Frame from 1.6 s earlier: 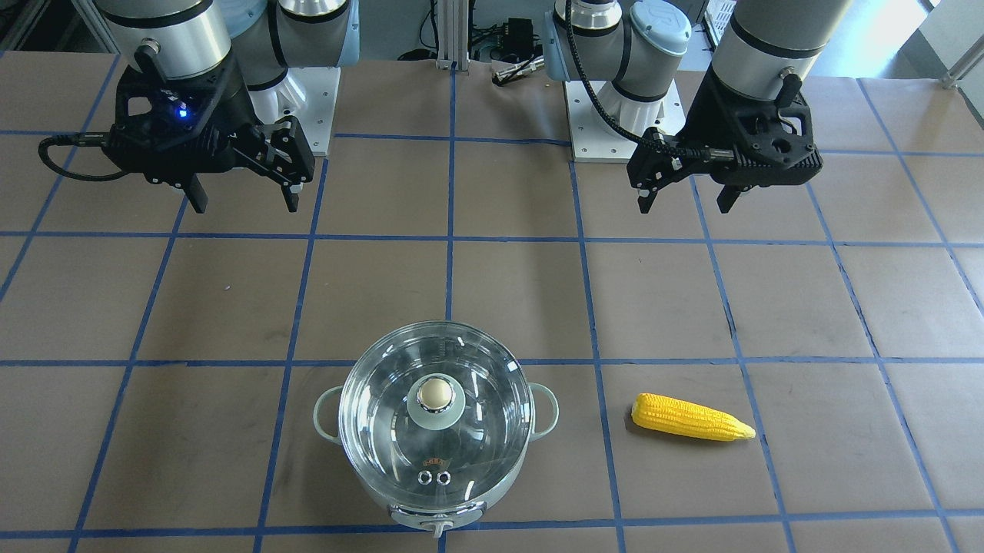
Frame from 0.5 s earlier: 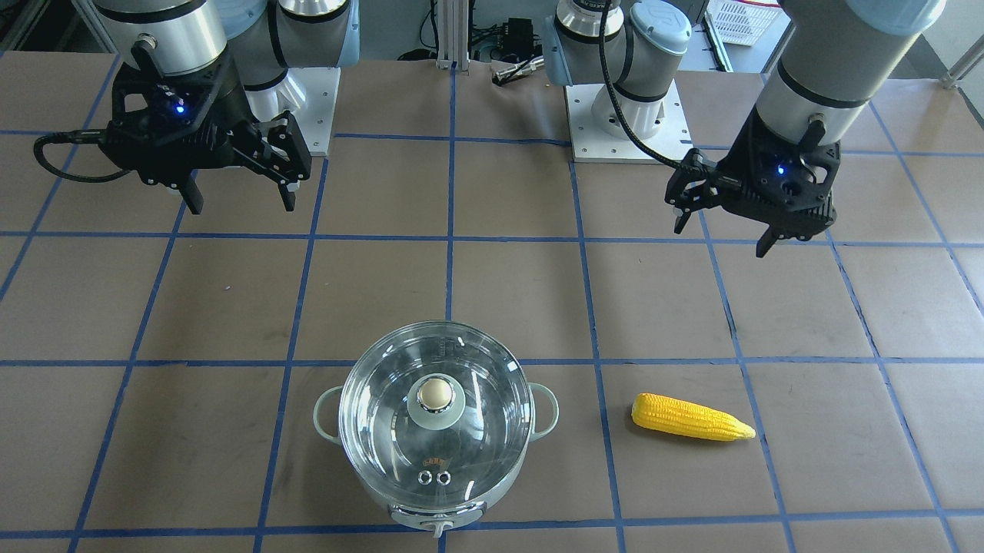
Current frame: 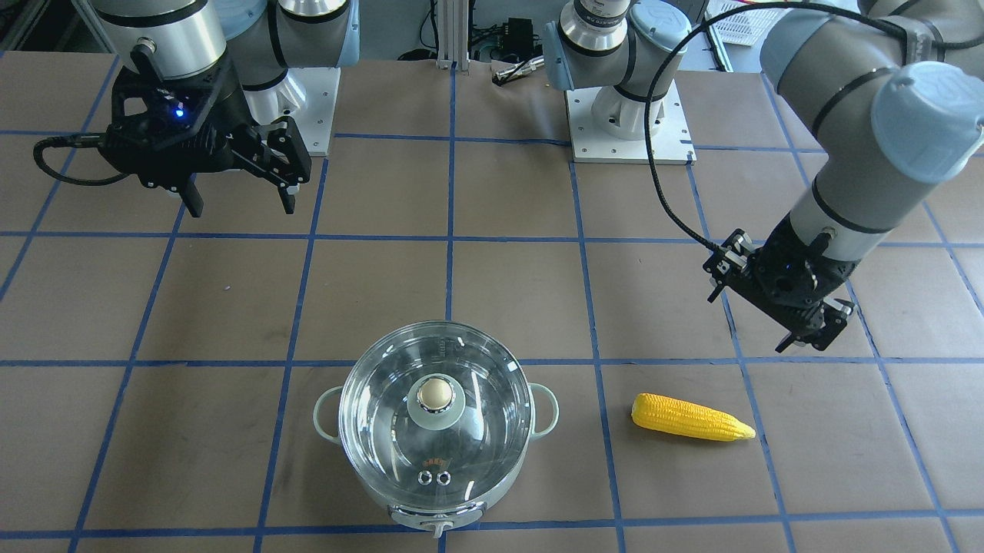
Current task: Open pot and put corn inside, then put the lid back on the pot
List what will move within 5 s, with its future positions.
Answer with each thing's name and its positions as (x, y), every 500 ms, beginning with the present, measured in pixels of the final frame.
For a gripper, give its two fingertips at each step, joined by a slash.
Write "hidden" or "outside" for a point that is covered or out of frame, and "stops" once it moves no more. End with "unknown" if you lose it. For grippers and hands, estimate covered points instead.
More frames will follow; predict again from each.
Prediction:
yellow corn cob: (690, 418) (690, 418) (690, 418) (690, 418) (690, 418) (691, 418) (692, 419) (705, 409) (718, 394) (687, 388) (641, 384)
glass pot lid: (435, 404) (435, 404) (435, 404) (435, 404) (435, 404) (435, 404) (435, 404) (435, 404) (434, 405) (395, 377) (343, 338)
robot's left gripper: (777, 335)/(711, 294) (775, 409)/(726, 356) (754, 443)/(718, 388) (741, 458)/(716, 400) (722, 458)/(704, 400) (712, 455)/(697, 398) (704, 442)/(696, 407) (719, 434)/(712, 407) (741, 411)/(734, 390) (736, 406)/(728, 385) (668, 403)/(659, 382)
robot's right gripper: (289, 213)/(203, 215) (288, 215)/(202, 217) (287, 217)/(201, 219) (282, 241)/(194, 241) (330, 348)/(241, 349) (434, 393)/(357, 389) (451, 401)/(379, 398) (459, 403)/(392, 403) (453, 403)/(409, 404) (453, 403)/(412, 404) (400, 345)/(355, 346)

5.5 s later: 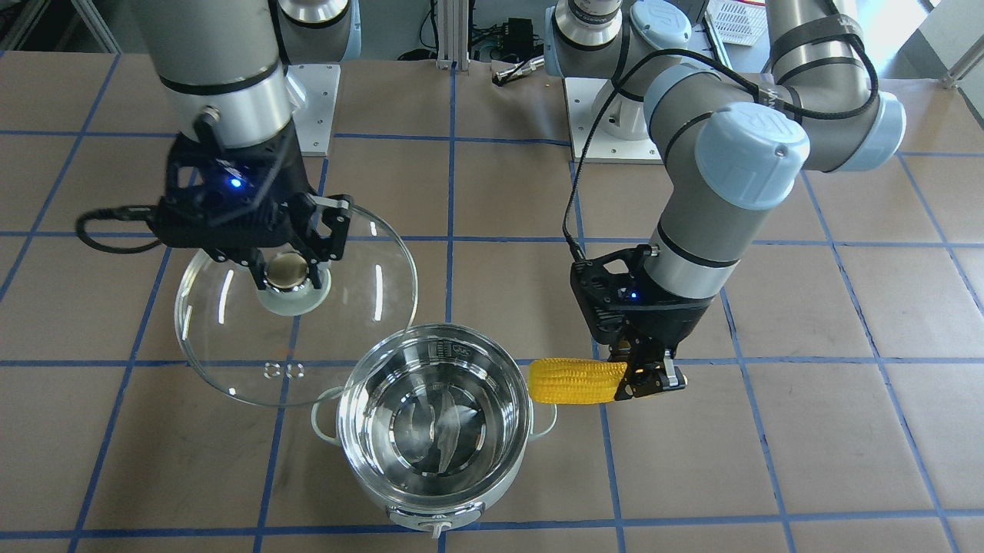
yellow corn cob: (598, 381) (511, 385) (448, 392) (440, 402) (432, 412) (429, 417) stops
glass pot lid: (295, 303) (264, 263) (241, 235) (241, 234) (241, 234) (288, 271) (361, 332) (435, 392) (438, 398) stops
robot's left gripper: (604, 397)/(595, 376) (499, 403)/(492, 383) (456, 415)/(452, 396) (451, 419)/(443, 395) (462, 424)/(440, 368) (519, 394)/(479, 339) (664, 375)/(594, 332) (690, 309)/(613, 292) (716, 246)/(641, 247) (706, 237)/(633, 237) (732, 226)/(661, 229)
robot's right gripper: (282, 254)/(232, 254) (261, 221)/(212, 222) (263, 211)/(215, 213) (264, 211)/(216, 213) (265, 211)/(217, 214) (263, 254)/(212, 256) (390, 349)/(346, 351) (459, 388)/(419, 390) (460, 400)/(421, 403) stops

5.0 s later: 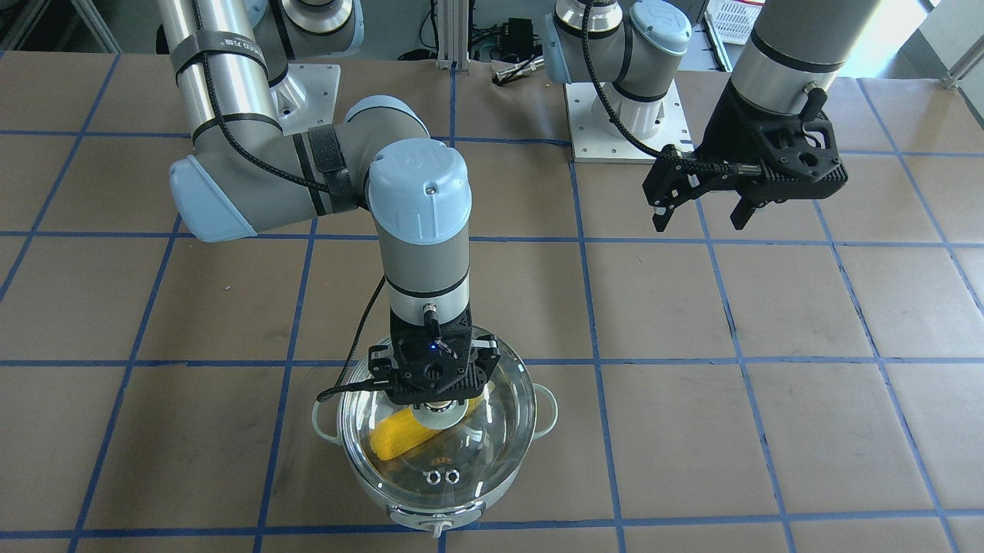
robot's right gripper: (456, 402)/(418, 405) (456, 400)/(417, 403) (450, 401)/(411, 404) (449, 402)/(410, 404) (450, 403)/(411, 406) (450, 403)/(412, 406) (450, 402)/(411, 404) (450, 401)/(411, 404) (456, 399)/(404, 403) (428, 345)/(350, 351) (321, 237)/(236, 235)

